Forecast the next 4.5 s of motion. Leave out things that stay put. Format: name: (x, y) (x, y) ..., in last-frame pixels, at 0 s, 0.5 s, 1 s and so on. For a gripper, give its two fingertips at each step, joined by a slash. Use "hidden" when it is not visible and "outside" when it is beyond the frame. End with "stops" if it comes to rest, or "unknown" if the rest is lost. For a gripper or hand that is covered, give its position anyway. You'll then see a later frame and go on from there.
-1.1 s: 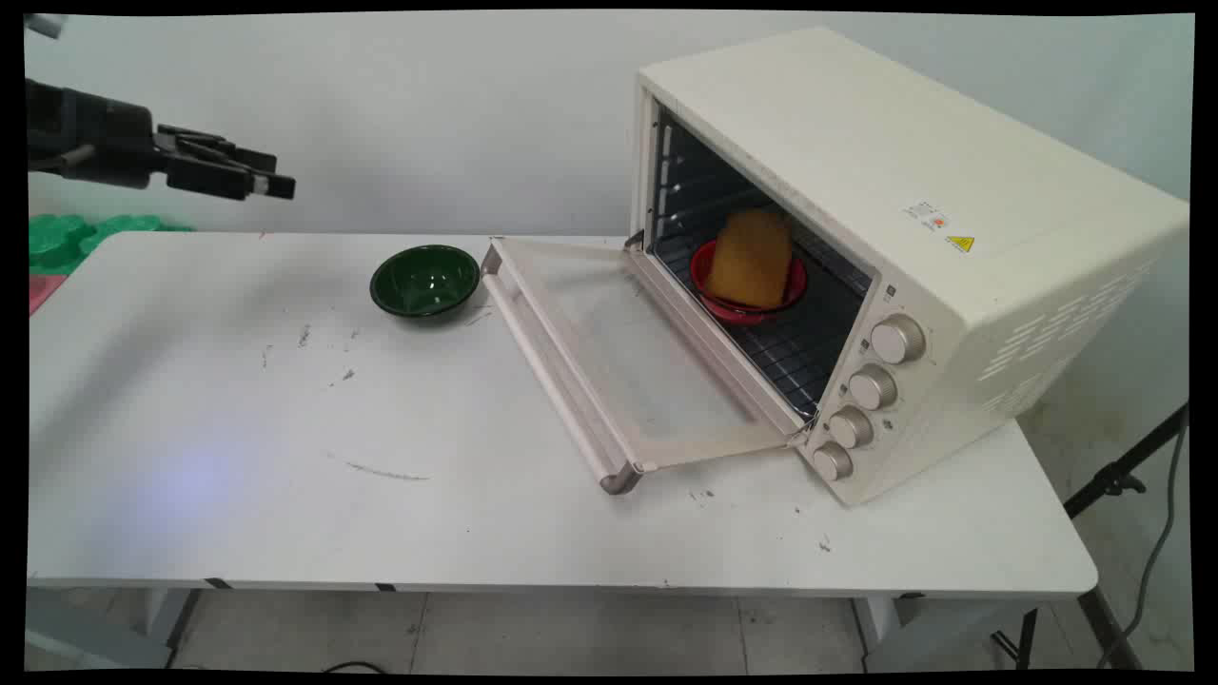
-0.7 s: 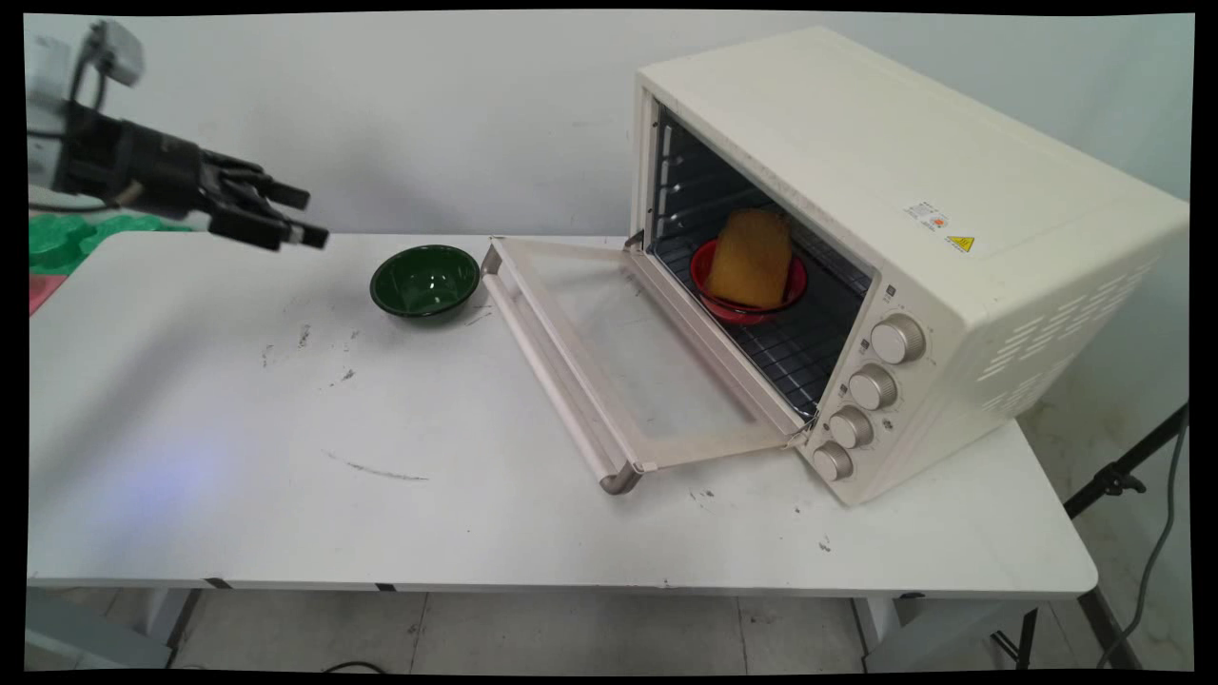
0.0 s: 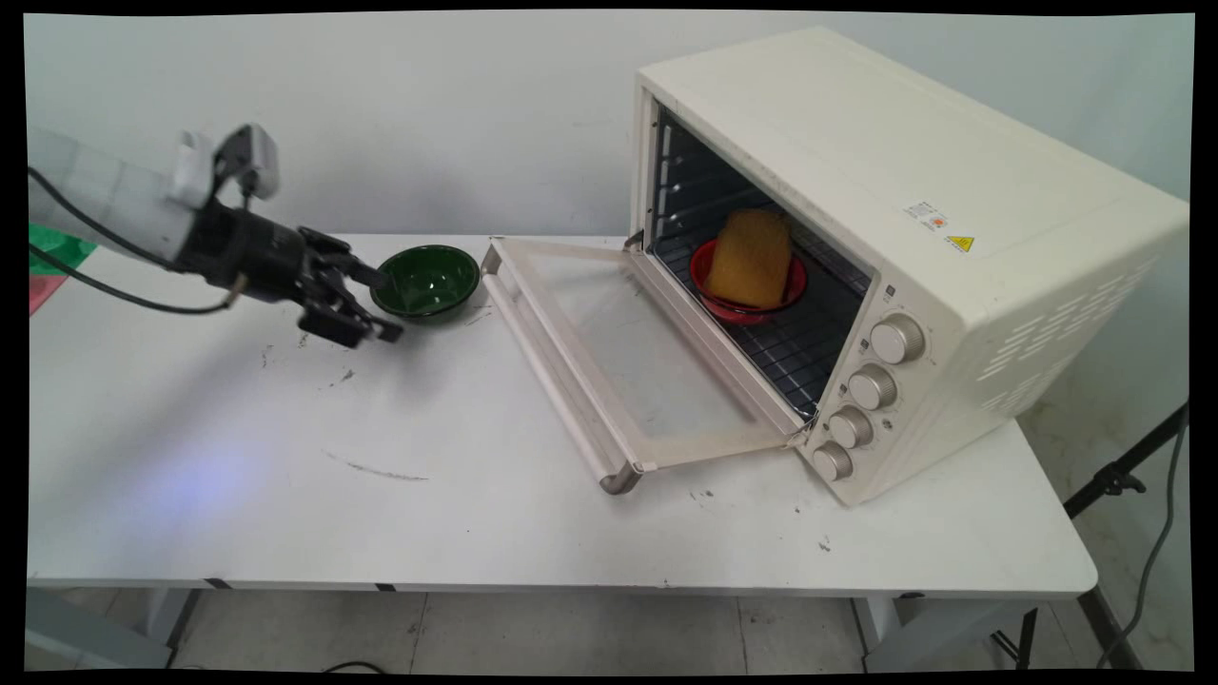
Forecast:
toaster oven glass door: (634, 346) (634, 346) (634, 346) (634, 346) (634, 346) (639, 338) (650, 322) (665, 303) (703, 276) (733, 259)
black robot gripper: (400, 333)/(383, 282) (461, 368)/(446, 331) (499, 373)/(491, 364) (531, 387)/(525, 379) (550, 390)/(545, 382) (567, 374)/(562, 367) (586, 345)/(580, 338) (609, 310)/(603, 303) (630, 277)/(624, 269) (639, 261)/(634, 253)

